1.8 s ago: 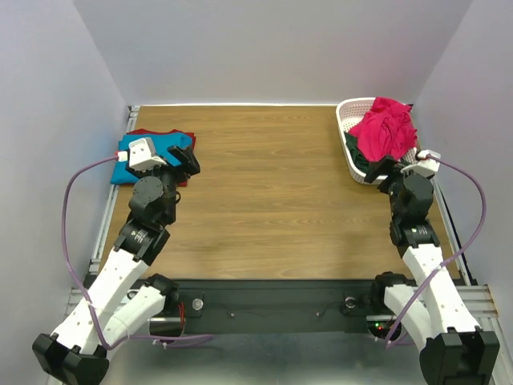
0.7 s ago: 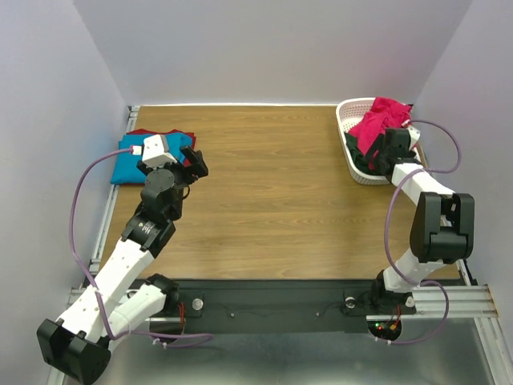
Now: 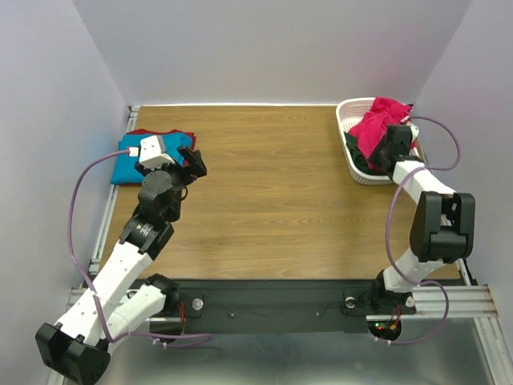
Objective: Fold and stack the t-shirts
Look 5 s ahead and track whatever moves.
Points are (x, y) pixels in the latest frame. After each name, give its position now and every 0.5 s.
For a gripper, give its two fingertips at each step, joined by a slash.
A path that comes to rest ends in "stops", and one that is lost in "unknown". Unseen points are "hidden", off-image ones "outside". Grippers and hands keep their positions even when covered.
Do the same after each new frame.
pink t-shirt: (382, 131) (385, 124) (374, 112) (296, 118) (255, 167) (260, 186) stops
robot's left gripper: (170, 159)/(198, 150) (169, 159)/(198, 150) (170, 159)/(199, 150) (175, 158)/(204, 150) (181, 160)/(209, 152) (184, 169)/(211, 161) (178, 186)/(198, 177) (186, 208)/(197, 201) (187, 213)/(198, 205) (188, 216)/(197, 210) (194, 214)/(194, 214)
robot's right gripper: (374, 157)/(381, 161) (378, 147)/(378, 148) (388, 41)/(389, 41) (306, 23)/(306, 23) (315, 109)/(318, 110) (304, 178)/(326, 183) (292, 194)/(311, 197) (289, 193)/(307, 196) stops

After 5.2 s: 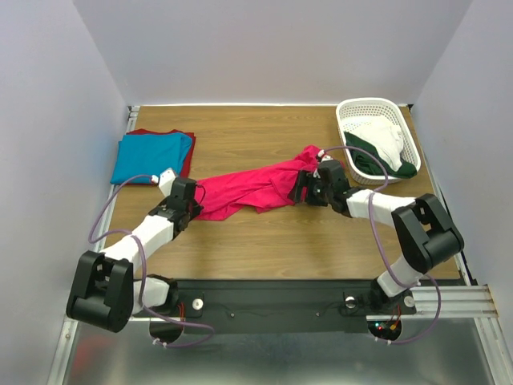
pink t-shirt: (261, 185) (261, 185) (261, 185) (251, 192) (241, 188) (244, 176) (252, 155) (273, 151) (274, 166) (258, 178) (261, 105)
robot's left gripper: (194, 208)/(195, 208) (192, 195)/(192, 195) (190, 193)/(190, 193) (181, 180)/(181, 179) (166, 165)/(166, 165) (164, 143)/(164, 142) (146, 93)/(147, 93) (126, 102)/(127, 102) (154, 103)/(155, 103) (174, 102)/(174, 101) (156, 87)/(156, 87)
robot's right gripper: (287, 197)/(305, 199) (284, 198)/(298, 199) (290, 197)/(292, 197) (309, 189)/(309, 189) (335, 191)/(335, 191) (343, 150)/(343, 150) (356, 88)/(356, 88) (417, 73)/(417, 73) (413, 62)/(413, 62) (332, 72)/(332, 72) (364, 53)/(364, 53)

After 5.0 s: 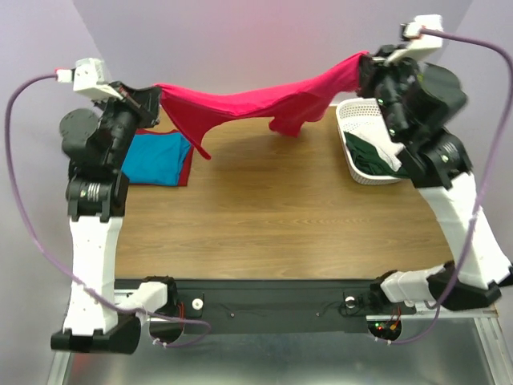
pink t-shirt: (261, 104) (290, 160) (276, 202) (266, 225) (264, 228) (264, 228) (264, 228) (265, 228) stops
robot's left gripper: (158, 87)/(158, 87) (129, 120)/(130, 120) (155, 135)/(155, 135) (157, 162)/(177, 149) (174, 141)/(198, 128) (209, 176)/(232, 167) (216, 183)/(237, 175) (218, 184)/(239, 176) (222, 179)/(244, 172) (220, 182)/(243, 176) (221, 184)/(243, 178)
robot's right gripper: (360, 53)/(360, 53) (434, 60)/(434, 60) (391, 82)/(391, 82) (305, 115)/(333, 115) (316, 140)/(342, 143) (321, 174)/(340, 177) (320, 183)/(333, 185) (334, 184)/(334, 184) (340, 184)/(349, 186) (325, 188)/(346, 192) (314, 190)/(335, 194)

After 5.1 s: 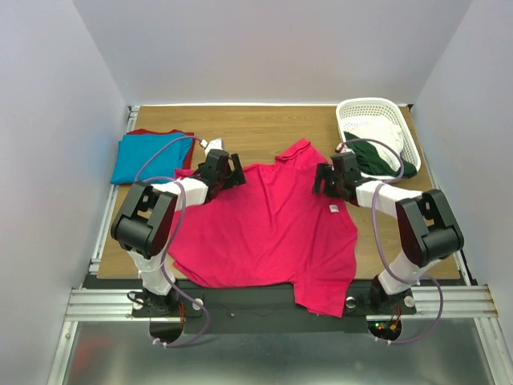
pink t-shirt: (267, 225) (269, 213) (271, 201) stops
robot's left gripper: (221, 183)/(243, 177) (225, 171)/(247, 165) (228, 156)/(250, 153) (228, 142)/(251, 139) (184, 195)/(207, 181) (174, 223)/(188, 203) (168, 233)/(176, 218) (173, 233)/(179, 221) (174, 232)/(179, 223) (176, 233)/(180, 224) (174, 235)/(178, 227)
robot's right gripper: (314, 188)/(335, 192) (315, 175)/(336, 180) (313, 165)/(335, 171) (311, 164)/(334, 169) (313, 170)/(336, 174) stops

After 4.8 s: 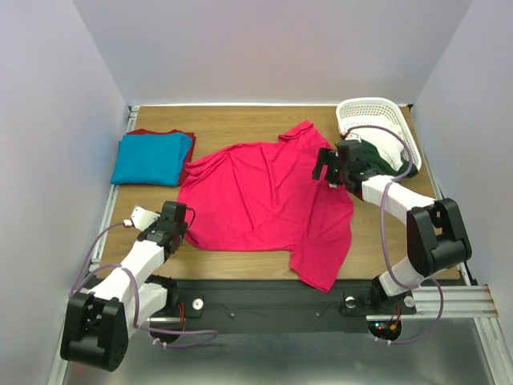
robot's left gripper: (175, 235)/(179, 226) (175, 235)/(177, 228) (177, 229)/(177, 229) (170, 218)/(170, 218) (172, 217)/(172, 217) (175, 207)/(175, 207) stops
robot's right gripper: (314, 171)/(338, 176) (315, 171)/(338, 176) (315, 173)/(339, 177) (313, 174)/(336, 178) (300, 220)/(324, 220) (309, 255)/(334, 257) (322, 277)/(345, 281) (325, 282)/(343, 286) (327, 283)/(335, 285) (326, 283)/(326, 283) (314, 263)/(314, 263)

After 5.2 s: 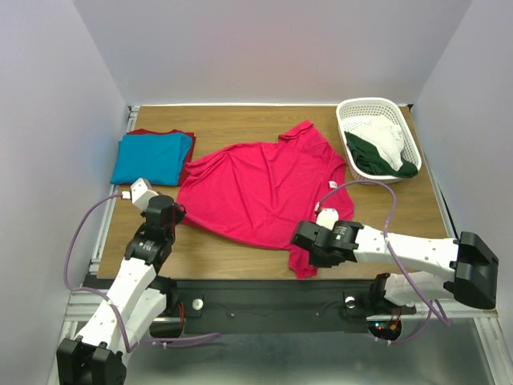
pink t-shirt: (269, 195) (269, 196) (269, 200) (268, 198) (265, 191) (265, 186) (265, 183) stops
robot's left gripper: (175, 204)/(175, 204) (176, 206)/(176, 206) (176, 208)/(176, 208) (178, 202)/(178, 202) (172, 193)/(172, 193) (174, 175)/(174, 175) (175, 171)/(175, 171) (175, 171)/(175, 171) (175, 169)/(175, 169) (175, 167)/(176, 167) (173, 163)/(194, 148)
robot's right gripper: (317, 262)/(317, 262) (319, 275)/(319, 275) (316, 280)/(316, 280) (319, 234)/(319, 234) (321, 199)/(321, 199) (319, 179)/(319, 179) (320, 168)/(320, 168) (324, 167)/(324, 167) (328, 166)/(328, 166) (329, 163)/(329, 163) (316, 160)/(344, 161)

